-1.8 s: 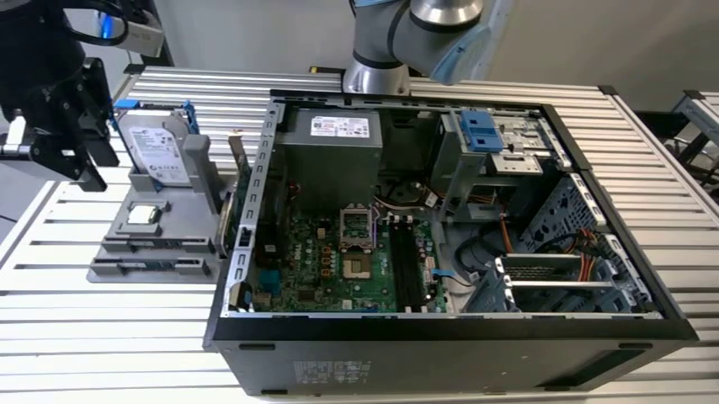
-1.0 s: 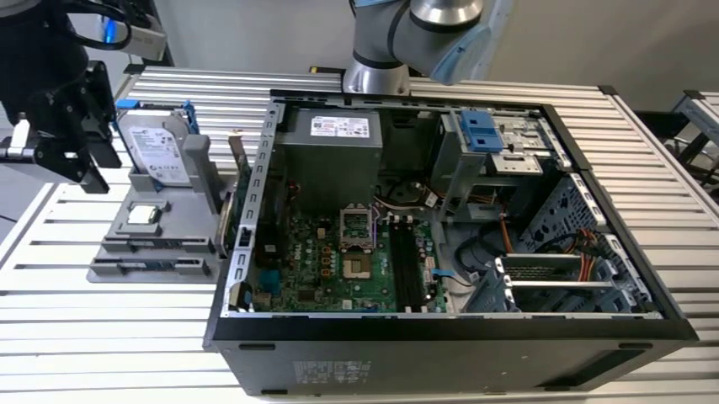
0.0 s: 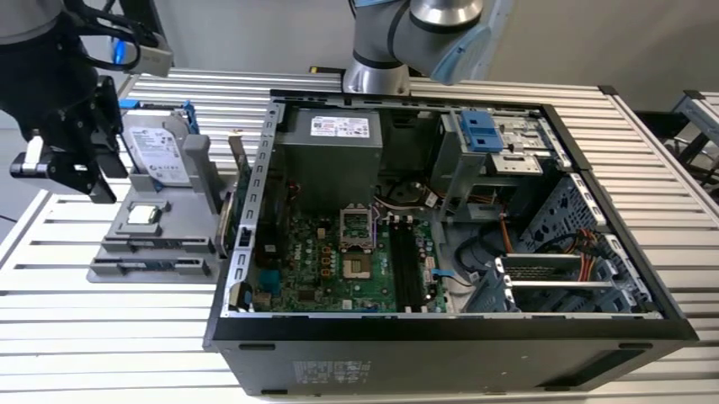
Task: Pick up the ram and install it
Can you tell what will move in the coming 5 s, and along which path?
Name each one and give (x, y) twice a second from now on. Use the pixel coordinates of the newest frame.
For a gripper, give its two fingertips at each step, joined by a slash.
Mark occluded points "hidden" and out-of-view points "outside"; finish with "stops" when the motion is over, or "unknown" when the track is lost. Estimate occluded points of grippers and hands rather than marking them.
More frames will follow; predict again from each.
gripper: (121, 152)/(92, 213) (124, 158)/(96, 219) (127, 164)/(100, 225) (130, 167)/(103, 228) (133, 169)/(107, 229) (136, 172)/(111, 232) (139, 178)/(115, 237) (141, 183)/(118, 241) (144, 188)/(121, 246) (145, 194)/(123, 253) (147, 201)/(126, 259)

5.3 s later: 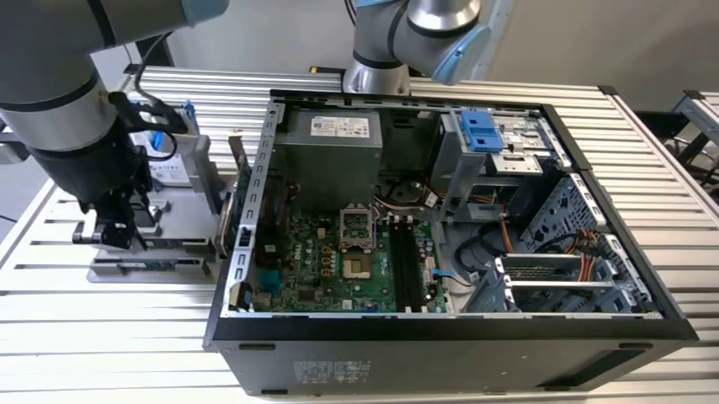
gripper: (149, 203)/(127, 262) (150, 208)/(129, 266) (151, 212)/(130, 270) (153, 216)/(133, 274) (155, 220)/(135, 277) (157, 224)/(138, 280) (158, 227)/(139, 283) stops

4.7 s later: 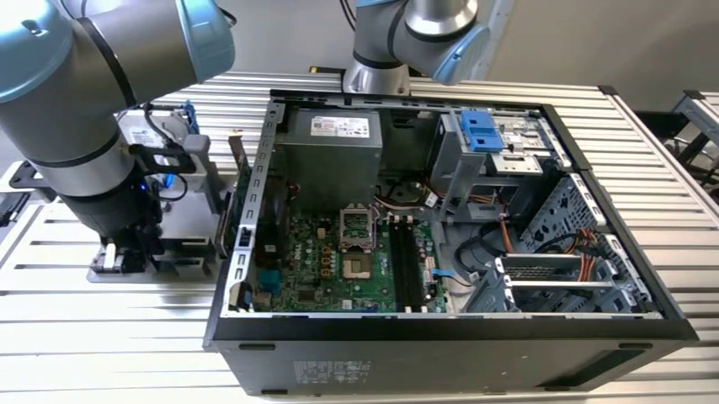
RAM stick: (148, 267) (149, 266) (150, 263) (151, 263) (149, 261) (144, 253) (138, 246) (134, 240) (130, 235) (125, 227) (120, 219)
gripper: (159, 230)/(140, 286) (158, 233)/(141, 284) (153, 262)/(153, 262) (153, 262)/(153, 262) (153, 262)/(153, 262) (149, 256)/(149, 256) (143, 246)/(143, 246) (140, 241)/(140, 241) (136, 235)/(136, 235) (132, 229)/(132, 229) (126, 220)/(126, 220)

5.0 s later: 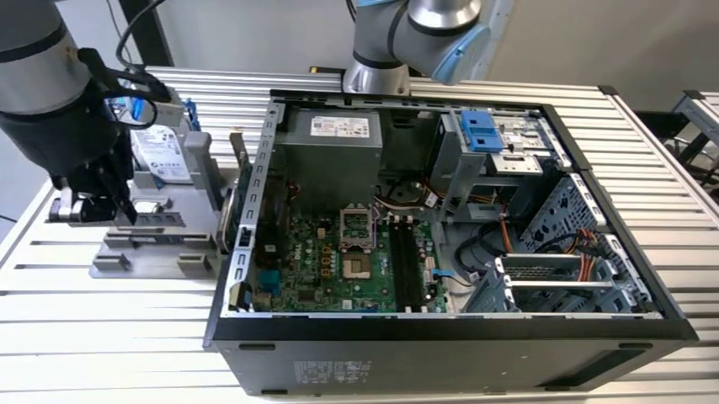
RAM stick: (120, 219) (114, 208) (105, 196) (96, 183) (88, 172) (83, 162) (80, 159) (87, 159) (96, 158) (107, 158) (115, 158)
gripper: (126, 220)/(126, 220) (120, 210)/(120, 210) (111, 196)/(111, 196) (103, 184)/(103, 184) (96, 173)/(96, 173) (90, 163)/(90, 163) (87, 159)/(87, 159) (91, 158)/(91, 158) (105, 158)/(105, 158) (115, 158)/(115, 158) (121, 158)/(121, 158)

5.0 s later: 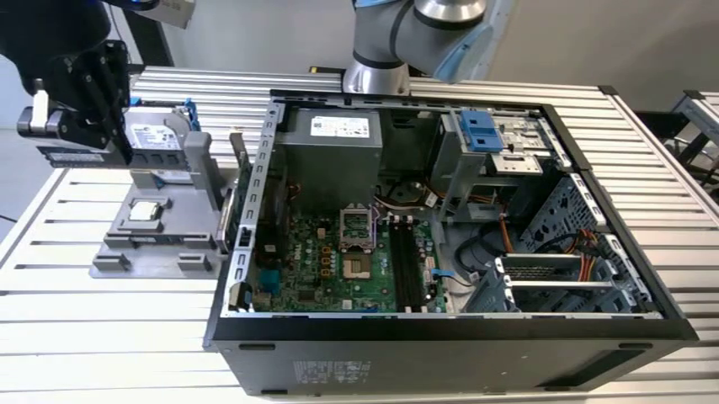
RAM stick: (115, 158) (124, 158) (135, 158) (146, 158) (159, 158) (172, 158) (188, 159) (199, 159) (211, 159) (225, 160) (239, 160)
gripper: (121, 158)/(121, 158) (131, 159)/(131, 159) (141, 159)/(141, 159) (153, 159)/(153, 159) (166, 159)/(166, 159) (180, 159)/(180, 159) (196, 160)/(196, 160) (210, 160)/(210, 160) (217, 160)/(217, 160) (226, 161)/(226, 161) (242, 161)/(242, 161)

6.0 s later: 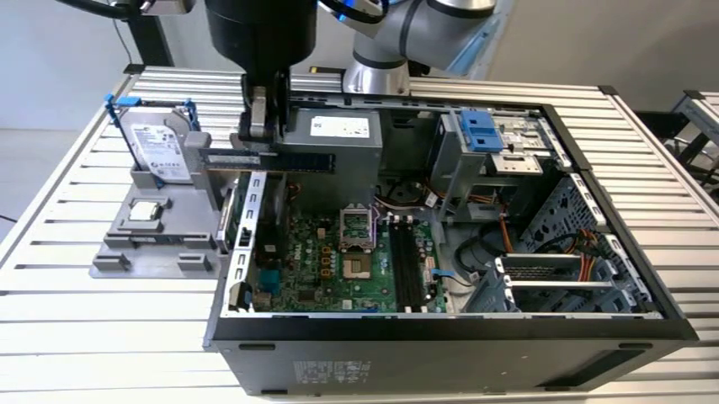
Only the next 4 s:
RAM stick: (267, 160) (281, 160) (294, 160) (305, 161) (315, 161) (325, 162) (343, 162) (361, 163) (374, 163)
gripper: (274, 162)/(274, 162) (291, 162)/(291, 162) (301, 162)/(301, 162) (309, 163)/(309, 163) (318, 163)/(318, 163) (332, 163)/(332, 163) (352, 164)/(352, 164) (369, 164)/(369, 164) (378, 165)/(378, 165)

